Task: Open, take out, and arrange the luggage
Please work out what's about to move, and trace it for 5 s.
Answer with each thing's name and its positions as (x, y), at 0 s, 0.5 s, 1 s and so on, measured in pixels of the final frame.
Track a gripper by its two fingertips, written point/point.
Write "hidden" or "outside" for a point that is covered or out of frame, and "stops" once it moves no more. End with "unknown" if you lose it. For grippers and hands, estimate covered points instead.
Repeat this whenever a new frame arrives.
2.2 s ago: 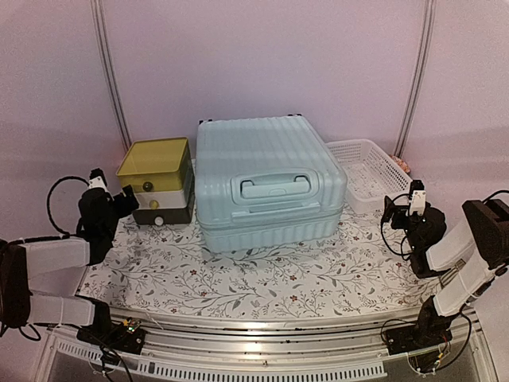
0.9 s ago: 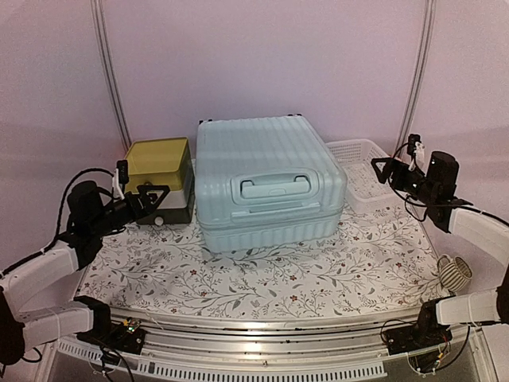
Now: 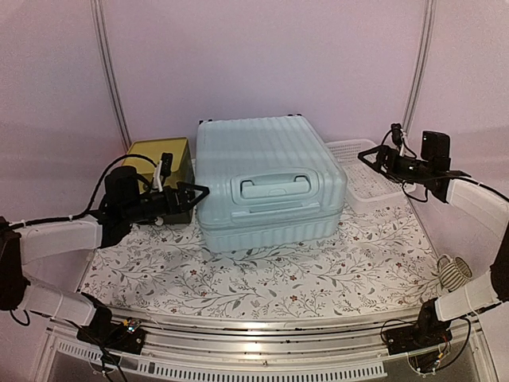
robot's left gripper: (195, 194)/(208, 191) (187, 188)/(202, 191) (164, 216)/(184, 216) (159, 220)/(177, 223) (168, 227)/(183, 235) (181, 227)/(188, 234) (191, 231)/(197, 236) (194, 227)/(200, 233) (197, 221)/(201, 225) (198, 220)/(199, 220) (196, 229)/(196, 229)
robot's right gripper: (359, 156)/(373, 165) (369, 145)/(384, 153) (375, 146)/(389, 150) (377, 147)/(389, 149) (371, 151)/(380, 152) (370, 153)/(378, 152) (370, 154)/(377, 152) (368, 156)/(375, 154) (368, 156)/(374, 154) (368, 156)/(374, 154) (344, 161)/(354, 151)

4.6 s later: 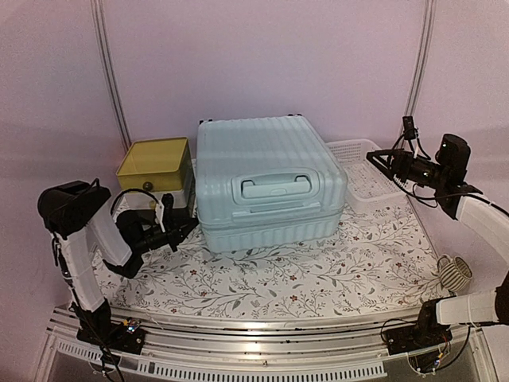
robot's left gripper: (198, 221)/(198, 221) (195, 230)/(195, 230) (200, 235)/(200, 235) (199, 238)/(199, 238) (204, 244)/(204, 244) (211, 256)/(211, 256) (222, 273)/(223, 275) (190, 241)/(213, 260) (178, 241)/(200, 252) (194, 247)/(211, 256) (203, 240)/(217, 249)
robot's right gripper: (367, 156)/(374, 154) (327, 176)/(339, 161) (300, 198)/(316, 178) (282, 197)/(302, 177) (271, 185)/(292, 169) (261, 183)/(283, 167) (254, 187)/(277, 169) (276, 195)/(301, 178) (300, 205)/(328, 193) (296, 213)/(322, 201) (295, 214)/(321, 202)

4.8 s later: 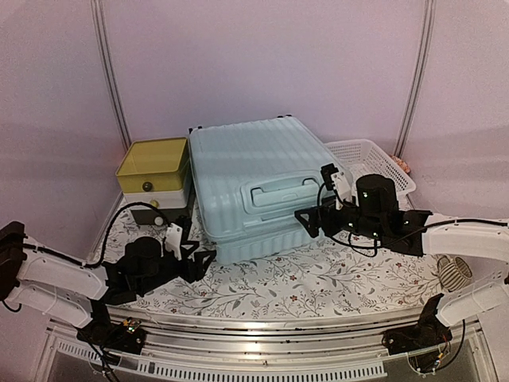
robot's left gripper: (199, 244)/(216, 253) (208, 243)/(218, 250) (216, 248)/(220, 252) (223, 255)/(223, 255) (235, 256)/(235, 256) (240, 254)/(240, 254) (235, 256)/(235, 256) (235, 256)/(235, 256) (235, 256)/(235, 256) (232, 255)/(232, 255) (234, 252)/(234, 252)
robot's right gripper: (295, 214)/(321, 202) (295, 214)/(321, 202) (294, 214)/(319, 201) (289, 217)/(314, 204) (264, 226)/(285, 210) (258, 228)/(276, 210) (310, 192)/(334, 183) (340, 185)/(358, 185) (334, 192)/(349, 192) (324, 199)/(340, 196) (318, 204)/(334, 199)

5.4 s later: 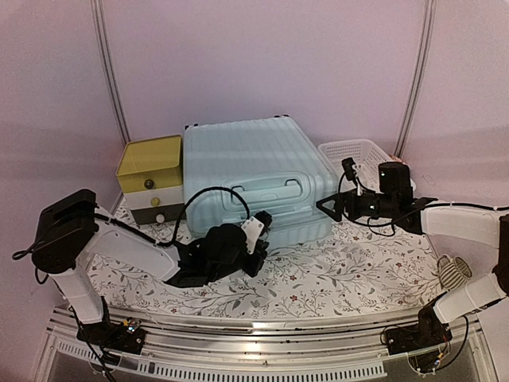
robot's left gripper: (267, 245)/(267, 245) (284, 242)/(285, 243) (280, 230)/(294, 243) (236, 190)/(250, 197) (199, 182)/(214, 187) (188, 184)/(204, 188) (181, 184)/(197, 186) (179, 184)/(195, 185) (180, 185)/(195, 186) (181, 185)/(195, 187) (181, 183)/(200, 186)
robot's right gripper: (315, 206)/(332, 200) (313, 208)/(332, 201) (318, 214)/(336, 204) (292, 235)/(310, 227) (287, 231)/(311, 224) (299, 223)/(325, 218) (287, 233)/(309, 224) (284, 238)/(302, 231) (278, 237)/(291, 231) (279, 235)/(285, 232) (282, 233)/(283, 233)

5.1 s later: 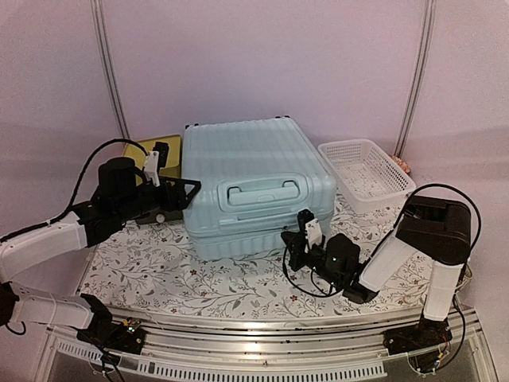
robot's left gripper: (181, 183)/(200, 185) (182, 179)/(201, 179) (181, 178)/(200, 177) (175, 182)/(195, 182) (170, 184)/(195, 184) (177, 184)/(201, 184) (180, 184)/(203, 183) (181, 181)/(204, 179) (186, 176)/(206, 171) (205, 163)/(224, 159) (188, 164)/(213, 164)
robot's right gripper: (284, 233)/(284, 233) (315, 231)/(316, 231) (334, 225)/(335, 225) (346, 220)/(357, 221) (341, 215)/(366, 212) (321, 183)/(348, 181) (315, 176)/(340, 175) (314, 166)/(336, 169) (310, 164)/(327, 171) (325, 179)/(341, 184) (310, 195)/(329, 196)

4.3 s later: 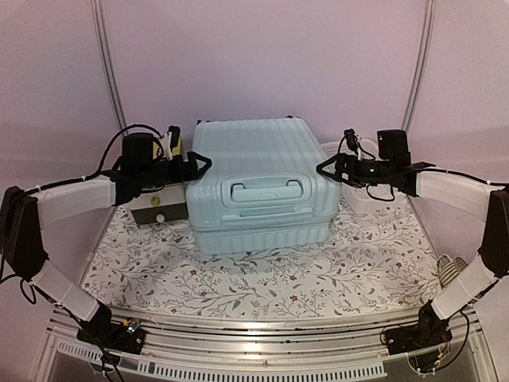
light blue suitcase: (261, 187) (258, 188) (254, 188) (251, 189) (249, 189) (243, 189) (238, 189) stops
yellow, white and brown drawer unit: (155, 179) (155, 179) (155, 179) (154, 179) (152, 178) (148, 176) (144, 174) stops
robot's left gripper: (194, 170)/(213, 165) (202, 162)/(224, 159) (176, 163)/(202, 165) (159, 177)/(185, 177) (158, 190)/(183, 187) (144, 187)/(170, 181) (150, 195)/(173, 189) (183, 227)/(194, 224) (201, 245)/(210, 234) (200, 237)/(205, 223) (209, 235)/(212, 220)
robot's right gripper: (315, 170)/(331, 176) (322, 185)/(340, 189) (305, 201)/(324, 200) (293, 218)/(312, 212) (312, 182)/(329, 183) (278, 201)/(298, 199) (282, 213)/(304, 205) (287, 256)/(304, 243) (270, 267)/(283, 260) (262, 266)/(273, 261) (260, 264)/(271, 260)

